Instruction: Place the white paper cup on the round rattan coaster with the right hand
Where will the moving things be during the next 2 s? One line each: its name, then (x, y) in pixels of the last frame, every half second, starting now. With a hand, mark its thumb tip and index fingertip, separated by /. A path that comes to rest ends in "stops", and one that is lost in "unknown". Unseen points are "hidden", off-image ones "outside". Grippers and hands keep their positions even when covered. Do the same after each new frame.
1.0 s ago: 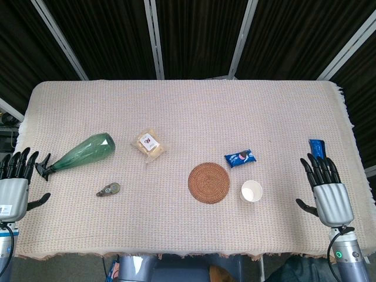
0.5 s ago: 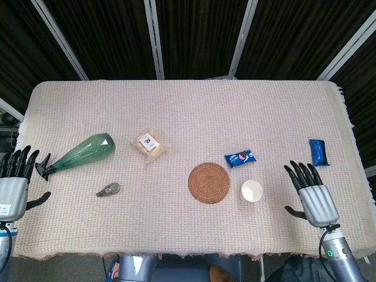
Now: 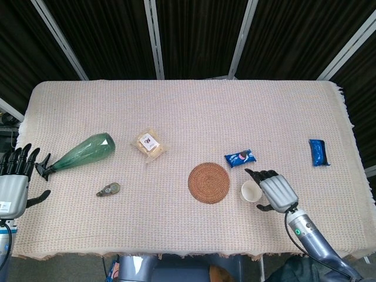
white paper cup: (251, 192) (244, 190) (224, 178) (211, 177) (213, 177)
right robot hand: (257, 206)/(245, 169) (246, 199)/(238, 175) (226, 186)/(218, 164) (214, 185)/(205, 161) (220, 193)/(206, 155)

